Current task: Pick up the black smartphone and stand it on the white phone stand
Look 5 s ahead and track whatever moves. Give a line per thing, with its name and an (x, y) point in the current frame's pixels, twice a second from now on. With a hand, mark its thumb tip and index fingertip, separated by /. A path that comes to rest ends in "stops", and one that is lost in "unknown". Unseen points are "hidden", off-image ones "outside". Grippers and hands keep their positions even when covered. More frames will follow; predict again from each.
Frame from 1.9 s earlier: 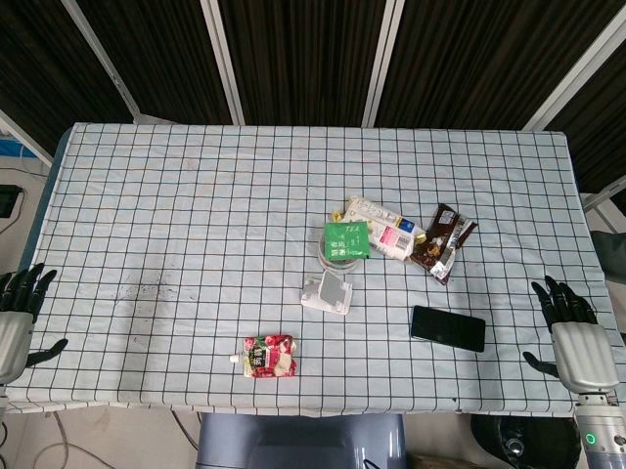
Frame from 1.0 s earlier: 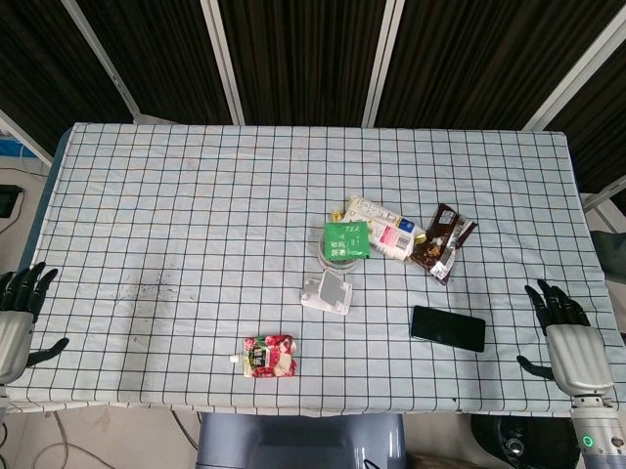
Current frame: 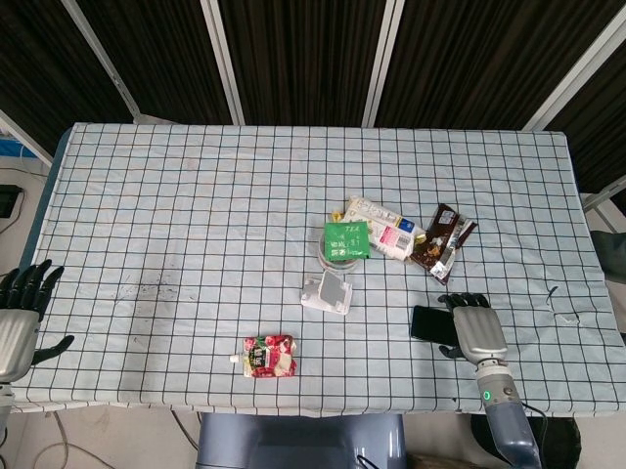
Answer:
black smartphone: (448, 328) (448, 328) (448, 328) (448, 328) (448, 328) (448, 328) (447, 329) (446, 326) (448, 320) (433, 302) (379, 278)
right robot hand: (440, 348)/(439, 299) (442, 347)/(442, 301) (444, 347)/(446, 303) (443, 348)/(445, 306) (442, 348)/(445, 309) (441, 347)/(444, 309) (440, 348)/(443, 309) (439, 345)/(443, 307) (440, 338)/(446, 300) (424, 322)/(435, 285) (371, 300)/(374, 268)

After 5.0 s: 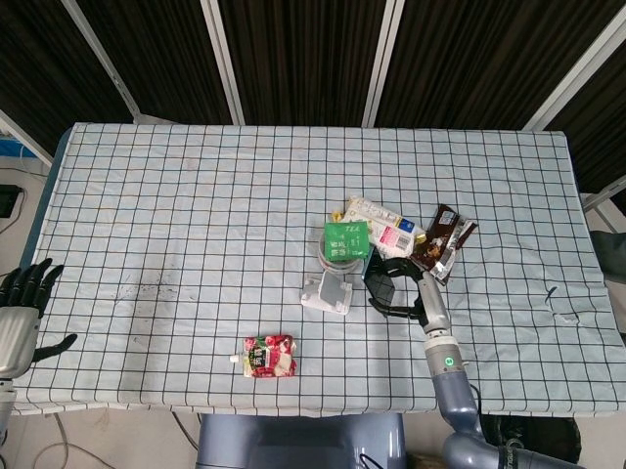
black smartphone: (379, 278) (364, 276) (350, 275) (341, 276) (337, 277) (340, 272) (345, 267) (343, 268) (349, 265) (345, 268) (342, 267)
right robot hand: (371, 300)/(374, 268) (356, 298)/(359, 264) (343, 296)/(346, 262) (335, 297)/(338, 264) (330, 298)/(336, 266) (333, 293)/(337, 260) (337, 289)/(343, 258) (336, 289)/(342, 259) (340, 283)/(349, 254) stops

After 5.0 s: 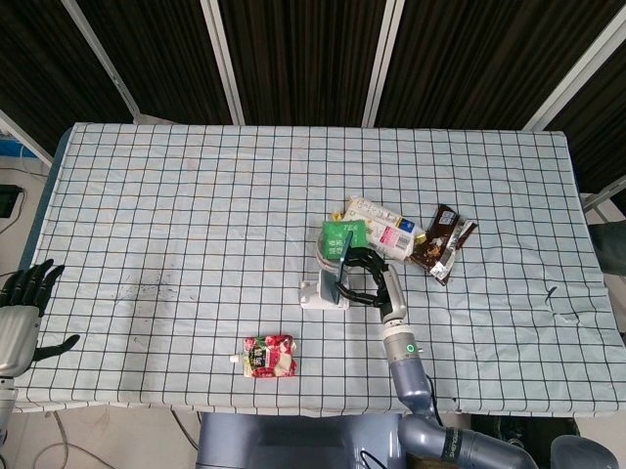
black smartphone: (342, 267) (341, 269) (340, 270) (339, 271) (339, 272) (339, 273) (340, 273) (340, 274) (336, 276) (329, 277) (326, 278)
right robot hand: (336, 283)/(345, 254) (335, 284)/(344, 256) (335, 286)/(343, 257) (335, 287)/(342, 257) (335, 288)/(341, 258) (334, 288)/(341, 258) (334, 288)/(341, 258) (334, 291)/(341, 258) (333, 294)/(344, 256) (333, 296)/(350, 252) (342, 294)/(367, 245)

